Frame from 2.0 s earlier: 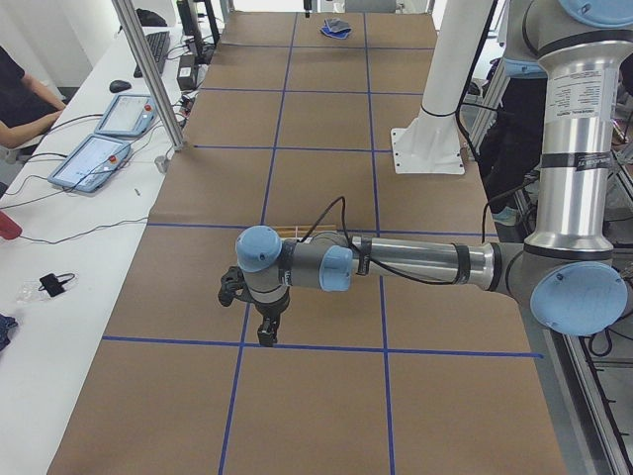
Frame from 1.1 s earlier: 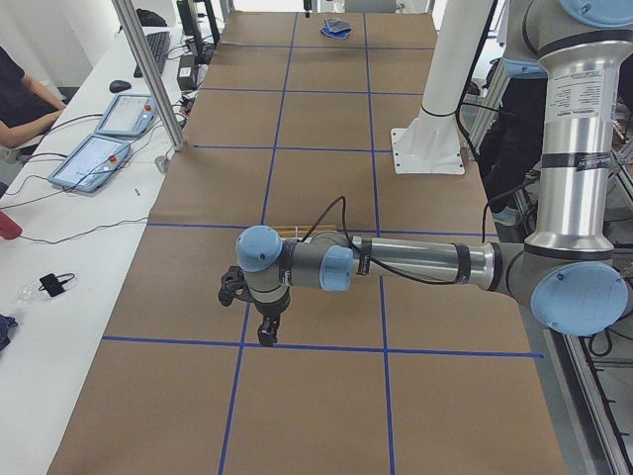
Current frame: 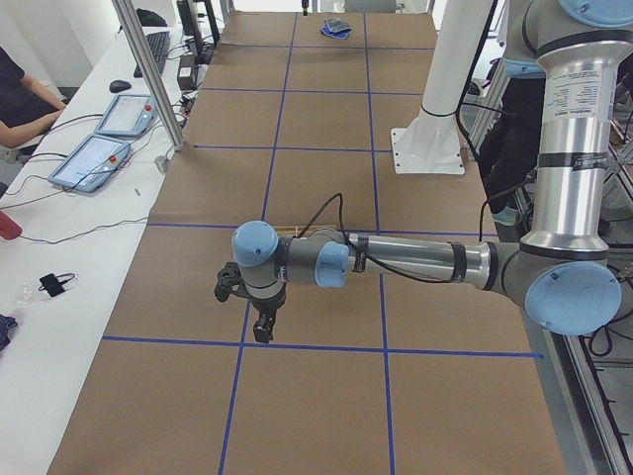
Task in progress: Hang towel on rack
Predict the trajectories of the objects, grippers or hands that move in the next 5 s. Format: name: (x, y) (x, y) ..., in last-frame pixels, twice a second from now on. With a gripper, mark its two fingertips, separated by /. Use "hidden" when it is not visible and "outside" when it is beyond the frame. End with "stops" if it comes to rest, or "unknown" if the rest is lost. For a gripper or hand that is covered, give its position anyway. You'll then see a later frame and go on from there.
blue and grey towel: (335, 29) (335, 29) (335, 29) (335, 29) (335, 29) (335, 29) (335, 29) (334, 27) (319, 19) (300, 12) (292, 21)
robot's left gripper: (267, 335)/(279, 303) (261, 324)/(274, 292) (260, 322)/(273, 290) (261, 322)/(274, 291) (261, 323)/(274, 291) (262, 322)/(274, 290) (263, 320)/(276, 288) (263, 319)/(275, 287) (261, 317)/(274, 285) (254, 319)/(269, 288) (234, 293)/(244, 262)
robot's right gripper: (305, 16)/(307, 9) (313, 18)/(314, 10) (324, 23)/(323, 14) (333, 27)/(332, 18) (343, 28)/(342, 19) (344, 28)/(343, 19) (344, 29)/(343, 20) (341, 25)/(340, 24) (326, 12)/(326, 12) outside (290, 9)/(290, 9)

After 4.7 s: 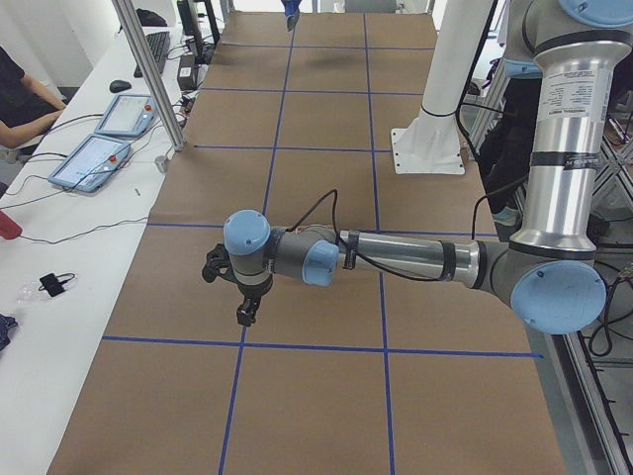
blue and grey towel: (291, 10) (293, 29) (296, 48) (304, 50) (310, 51) (310, 50) (311, 50) (312, 51) (313, 56) (310, 65) (288, 102)
robot's left gripper: (248, 318)/(262, 287) (229, 254)/(234, 225) (250, 169)/(246, 144) (273, 120)/(264, 98) (289, 108)/(282, 86) (292, 101)/(288, 77) (296, 88)/(287, 64) (299, 76)/(292, 63) (295, 69)/(294, 69) (288, 68)/(288, 68) (271, 74)/(271, 74)
robot's right gripper: outside (293, 20)/(293, 20) (303, 38)/(303, 38) (313, 47)/(313, 47) (316, 40)/(316, 40) (316, 40)/(315, 40) (316, 39)/(316, 39) (317, 38)/(317, 37) (318, 37)/(318, 37) (322, 38)/(320, 37) (325, 34)/(322, 27)

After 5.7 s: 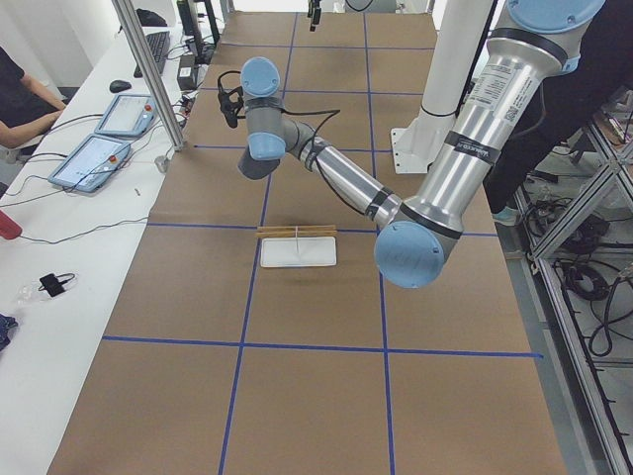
blue and grey towel: (257, 155) (271, 184) (286, 212) hidden hidden hidden hidden (295, 238) stops
robot's left gripper: (262, 114)/(262, 114) (268, 155)/(268, 155) (283, 201)/(283, 200) (293, 228)/(293, 228) (291, 250)/(291, 250) (284, 262)/(283, 254) (271, 300)/(274, 270) (251, 330)/(260, 297) (230, 335)/(250, 304) (228, 350)/(249, 318) (240, 340)/(252, 306)
robot's right gripper: (313, 32)/(310, 19) (306, 29)/(303, 17) (301, 28)/(299, 16) (300, 27)/(298, 16) (300, 27)/(298, 16) (300, 26)/(298, 15) (306, 21)/(306, 11) (308, 11)/(307, 1) (314, 5)/outside (317, 8)/outside (317, 11)/(318, 3)

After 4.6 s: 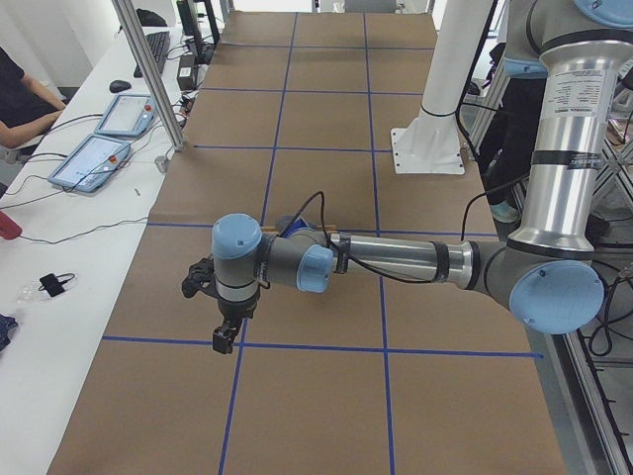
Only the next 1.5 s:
robot's left gripper: (229, 350)/(248, 318) (241, 340)/(253, 306) stops

